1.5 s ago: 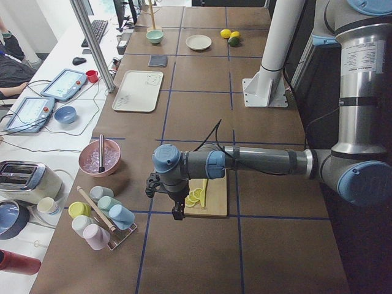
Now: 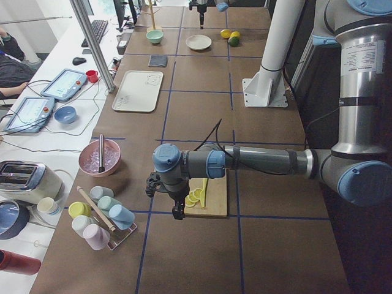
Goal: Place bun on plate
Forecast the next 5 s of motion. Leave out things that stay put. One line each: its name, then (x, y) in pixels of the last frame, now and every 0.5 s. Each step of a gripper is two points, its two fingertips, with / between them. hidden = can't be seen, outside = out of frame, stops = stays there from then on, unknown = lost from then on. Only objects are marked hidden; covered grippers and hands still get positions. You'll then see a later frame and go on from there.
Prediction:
round cream plate: (198, 42) (198, 42) (198, 42) (196, 44) (192, 48) (188, 63) (188, 77) (189, 89) stops
right gripper: (202, 29)/(202, 28) (201, 33)/(201, 31) (201, 37)/(201, 35) (198, 40)/(198, 38) (191, 42)/(192, 40) (188, 56)/(189, 54) (189, 69)/(190, 67) (192, 80)/(192, 77) (188, 73)/(188, 70) (184, 65)/(184, 63) (183, 53)/(183, 50)

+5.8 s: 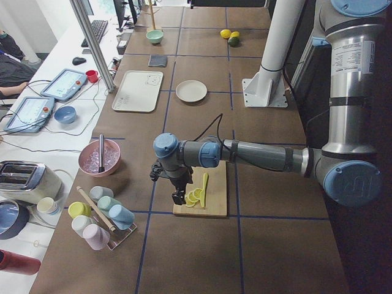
small white bun: hidden hidden (202, 156) (202, 156) (202, 156) (202, 156) (202, 155) (202, 152) (197, 139) (189, 115) (188, 95)
left gripper: (179, 205)/(179, 201) (169, 190)/(170, 186) (159, 174)/(160, 171) (167, 168)/(168, 164) (180, 164)/(182, 160) (191, 164)/(192, 159) (197, 161)/(199, 157) (199, 156)/(201, 152) (196, 142)/(197, 138) (188, 119)/(189, 114) (187, 98)/(188, 94)

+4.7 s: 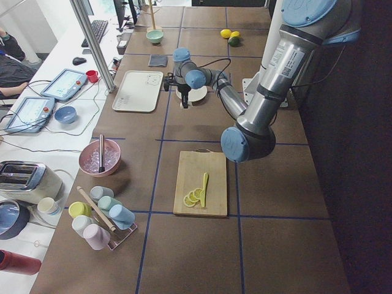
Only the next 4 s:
small white bun: (186, 105) (189, 87) (191, 88) (192, 91) hidden hidden (192, 91) stops
left gripper: (185, 108)/(186, 104) (189, 90)/(189, 86) (191, 89)/(191, 86) (188, 98)/(188, 94) (176, 131)/(177, 127) (164, 164)/(165, 160) (169, 206)/(171, 201) (175, 222)/(176, 217) (178, 229)/(180, 224)

